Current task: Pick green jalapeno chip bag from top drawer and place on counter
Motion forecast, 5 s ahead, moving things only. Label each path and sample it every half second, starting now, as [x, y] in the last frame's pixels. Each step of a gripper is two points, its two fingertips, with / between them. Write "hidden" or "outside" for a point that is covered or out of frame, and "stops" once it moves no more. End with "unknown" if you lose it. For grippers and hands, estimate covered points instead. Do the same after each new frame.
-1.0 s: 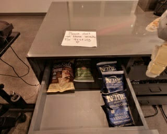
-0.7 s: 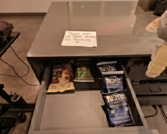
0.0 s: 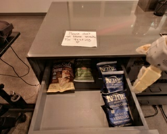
robot gripper: [133, 91]/[136, 50] [115, 95]/[123, 61] [97, 99]/[110, 71] [94, 97]/[107, 70] [88, 93]/[100, 67] [81, 87]/[95, 62] [78, 82]/[94, 59] [78, 80]/[94, 60] [79, 78]/[94, 60] [77, 79]/[92, 62] [75, 81]/[91, 64]

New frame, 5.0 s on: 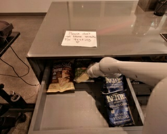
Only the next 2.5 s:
robot gripper: [75, 81]/[91, 64] [77, 82]/[91, 65] [80, 80]/[90, 68] [83, 78]/[89, 70] [85, 76]/[88, 71] [84, 79]/[87, 74]

